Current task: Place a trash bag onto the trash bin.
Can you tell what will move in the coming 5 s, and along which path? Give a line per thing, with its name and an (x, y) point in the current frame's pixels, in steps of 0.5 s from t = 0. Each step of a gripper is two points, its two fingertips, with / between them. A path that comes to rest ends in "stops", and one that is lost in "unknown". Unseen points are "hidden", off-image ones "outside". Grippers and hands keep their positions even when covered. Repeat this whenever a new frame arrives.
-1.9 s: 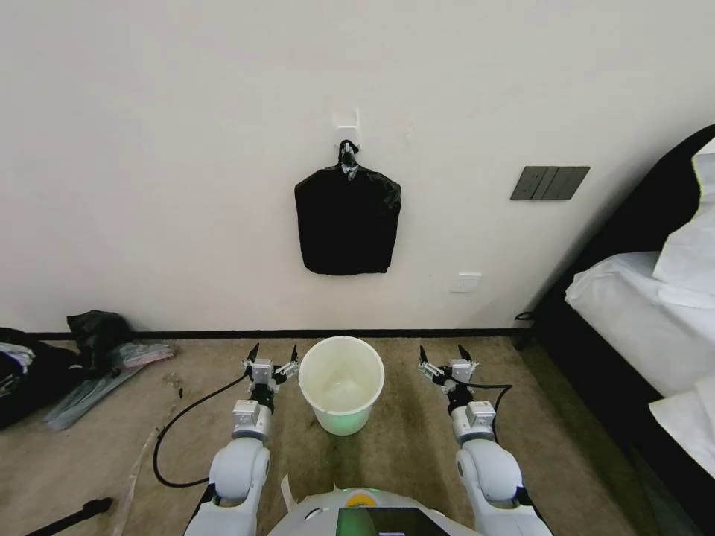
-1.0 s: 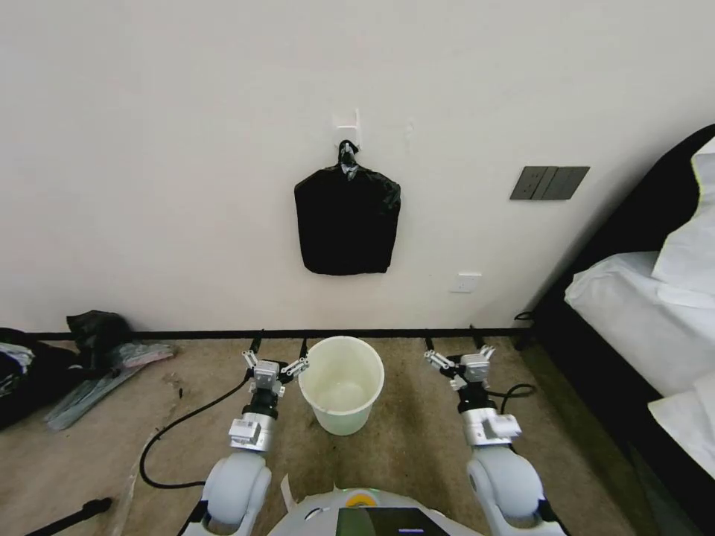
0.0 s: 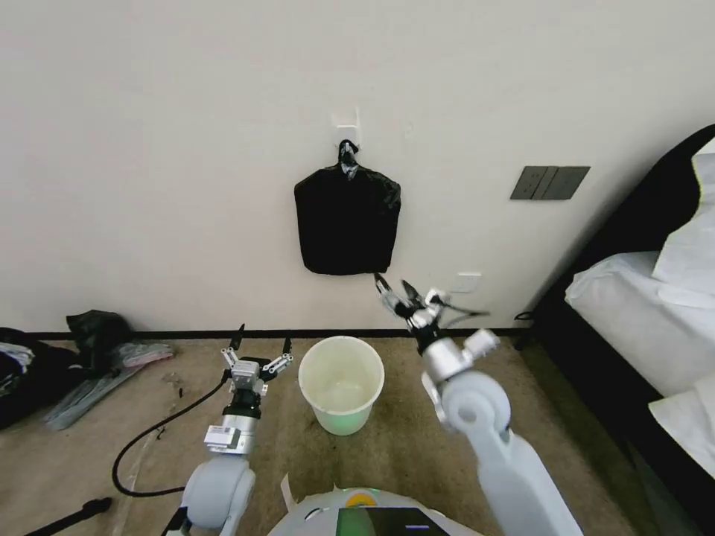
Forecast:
black trash bag: (347, 219) (347, 219) (347, 219) (347, 219) (347, 219) (347, 219) (347, 219) (347, 221) (347, 228) stops
robot's left gripper: (249, 325)/(293, 330) (240, 330)/(286, 334) (235, 330)/(282, 334) (233, 330)/(281, 333) (230, 326)/(278, 330) (232, 328)/(279, 332) (237, 329)/(283, 332) (236, 328)/(283, 330) (237, 327)/(283, 330) (241, 328)/(287, 331) (244, 306)/(292, 312)
robot's right gripper: (428, 303)/(395, 301) (367, 232)/(354, 206) (354, 177)/(344, 139) (350, 179)/(342, 149) (350, 168)/(348, 159) (352, 166)/(352, 166) (348, 222)/(348, 222) (347, 276)/(347, 276) (342, 311)/(342, 311) (343, 328)/(343, 328) (350, 306)/(350, 306)

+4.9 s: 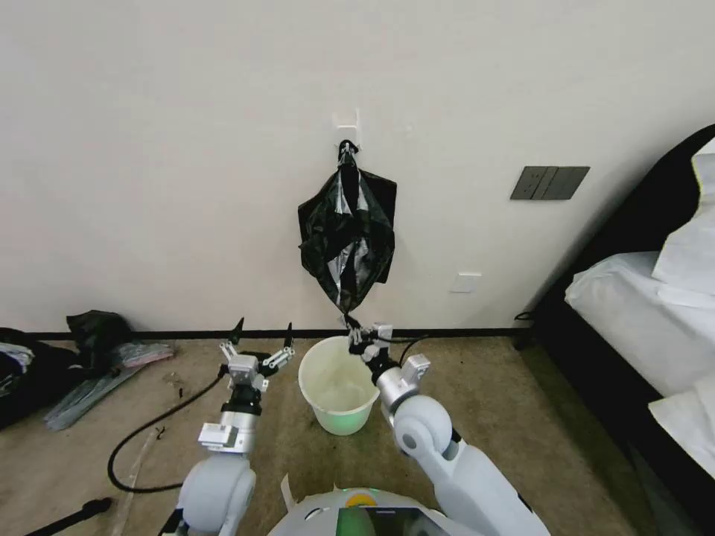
black trash bag: (346, 234) (347, 229) (347, 228) (347, 228) (349, 227) (349, 227) (348, 228) (347, 230) (347, 235) (350, 248) (354, 262)
robot's left gripper: (244, 318)/(290, 323) (276, 252)/(322, 275) (322, 231)/(355, 260) (339, 229)/(367, 256) (345, 241)/(357, 252) (346, 239)/(346, 240) (346, 234)/(346, 234) (345, 242)/(345, 242) (343, 244)/(343, 244) (343, 244)/(343, 244) (327, 271)/(328, 271)
robot's right gripper: (347, 315)/(346, 315) (356, 291)/(356, 291) (359, 287)/(359, 287) (360, 286)/(360, 286) (362, 284)/(361, 284) (367, 281)/(366, 281) (410, 277)/(389, 279) (400, 243)/(365, 248) (394, 241)/(375, 243) (387, 242)/(387, 243) (393, 273)/(393, 273)

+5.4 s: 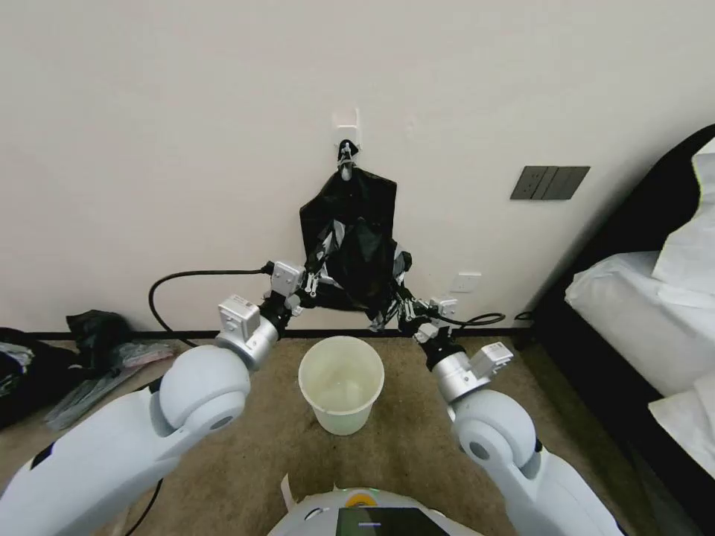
black trash bag: (356, 272) (352, 304) (352, 333) (350, 356) (344, 362) (342, 368) (339, 378) (337, 393) (338, 395) stops
robot's left gripper: (323, 257)/(323, 257) (327, 268)/(327, 268) (332, 300)/(332, 300) (324, 327)/(324, 327) (291, 319)/(291, 319) (314, 368)/(314, 368) (295, 382)/(295, 382) (292, 398)/(292, 398) (292, 389)/(292, 389) (283, 395)/(292, 396) (257, 395)/(288, 398)
robot's right gripper: (395, 284)/(395, 284) (395, 310)/(395, 310) (398, 327)/(398, 327) (385, 353)/(385, 353) (363, 350)/(363, 350) (383, 379)/(383, 379) (386, 402)/(386, 401) (383, 408)/(383, 408) (384, 404)/(384, 404) (388, 406)/(379, 406) (402, 414)/(372, 417)

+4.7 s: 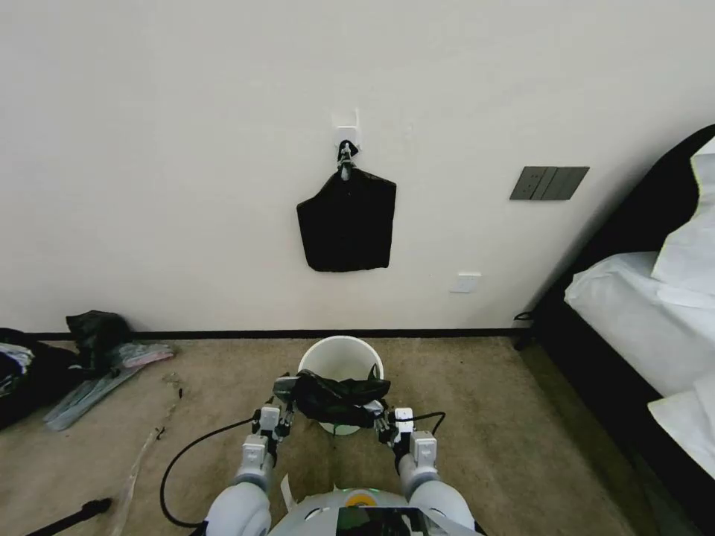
black trash bag: (336, 399) (334, 398) (332, 398) (331, 398) (331, 398) (331, 398) (331, 398) (333, 390) (336, 383) stops
pale green trash bin: (342, 384) (342, 384) (342, 384) (342, 384) (342, 384) (342, 384) (342, 384) (348, 376) (354, 368) (360, 361) (360, 369)
robot's left gripper: (273, 398)/(290, 399) (251, 398)/(288, 403) (256, 368)/(295, 375) (206, 352)/(255, 352) (200, 359)/(250, 358) (197, 358)/(247, 355) (193, 358)/(245, 353) (196, 357)/(247, 353) (196, 356)/(247, 352) (204, 352)/(253, 349) (210, 349)/(257, 347)
robot's right gripper: (393, 409)/(377, 409) (406, 415)/(369, 422) (404, 354)/(367, 367) (403, 323)/(374, 334) (369, 320)/(346, 334) (363, 337)/(345, 356) (353, 342)/(343, 352) (347, 347)/(347, 348) (360, 336)/(359, 336) (388, 339)/(388, 339) (411, 349)/(410, 349)

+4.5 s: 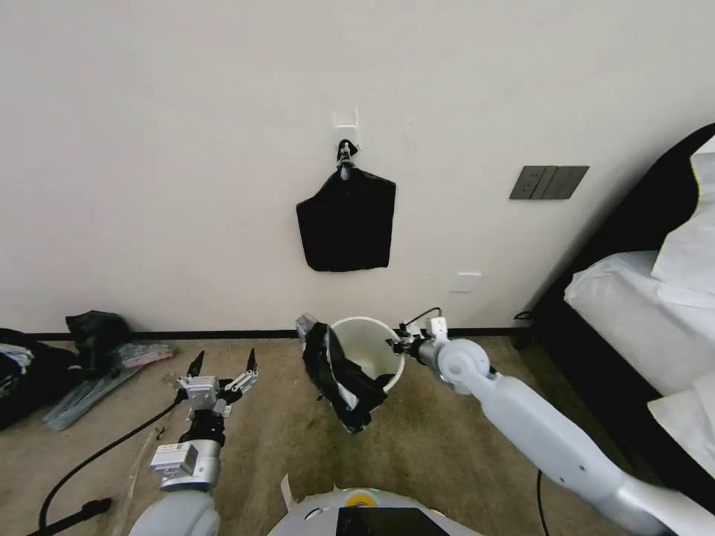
pale green trash bin: (360, 361) (360, 369) (361, 377) (363, 381) stops
robot's left gripper: (204, 352)/(253, 349) (210, 349)/(257, 347) (206, 350)/(254, 347) (206, 352)/(254, 348) (206, 351)/(255, 347) (210, 356)/(258, 351) (211, 357)/(258, 353) (223, 357)/(267, 354) (246, 358)/(288, 357) (302, 361)/(334, 361) (314, 366)/(346, 364)
robot's right gripper: (388, 339)/(388, 339) (411, 349)/(410, 349) (397, 364)/(396, 364) (398, 371)/(397, 371) (407, 371)/(399, 369) (418, 329)/(389, 328) (355, 358)/(327, 360) (348, 359)/(337, 360) (348, 361)/(347, 361) (357, 361)/(357, 361) (364, 359)/(364, 359)

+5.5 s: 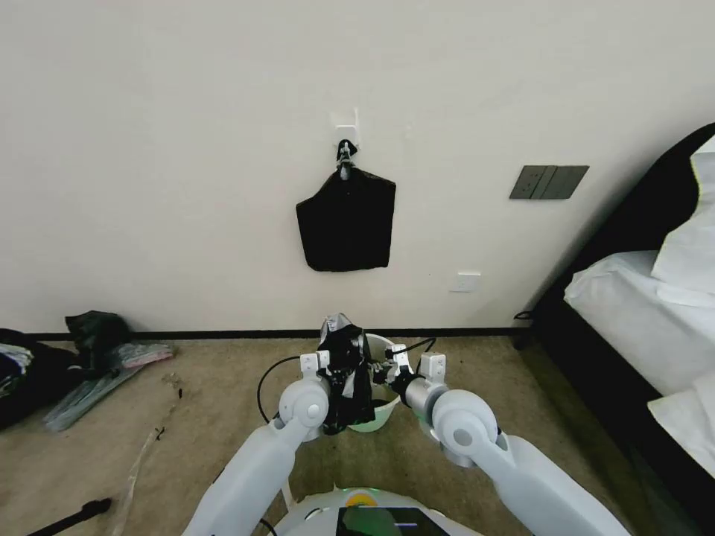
black trash bag: (344, 375) (344, 374) (349, 360) (359, 349) (369, 351) (364, 349) (357, 347) (347, 337) (343, 339) (347, 349) (350, 351)
pale green trash bin: (365, 381) (364, 380) (362, 373) (365, 374) (365, 379) (355, 364) (352, 358) (341, 347) (339, 350) (342, 359) (345, 362)
robot's left gripper: (323, 371)/(348, 368) (330, 372)/(338, 370) (328, 364)/(329, 364) (327, 361)/(328, 361) (328, 357)/(329, 357) (317, 342)/(318, 342) (316, 341)/(317, 341) (306, 339)/(307, 338) (303, 337)/(304, 337) (309, 342)/(310, 342) (311, 343)/(312, 343)
robot's right gripper: (366, 360)/(366, 360) (367, 361)/(367, 361) (384, 343)/(383, 343) (402, 330)/(402, 330) (425, 349)/(425, 349) (416, 370)/(416, 370) (400, 383)/(400, 383) (418, 362)/(406, 363) (421, 333)/(391, 344) (391, 345)/(365, 363) (385, 355)/(371, 365)

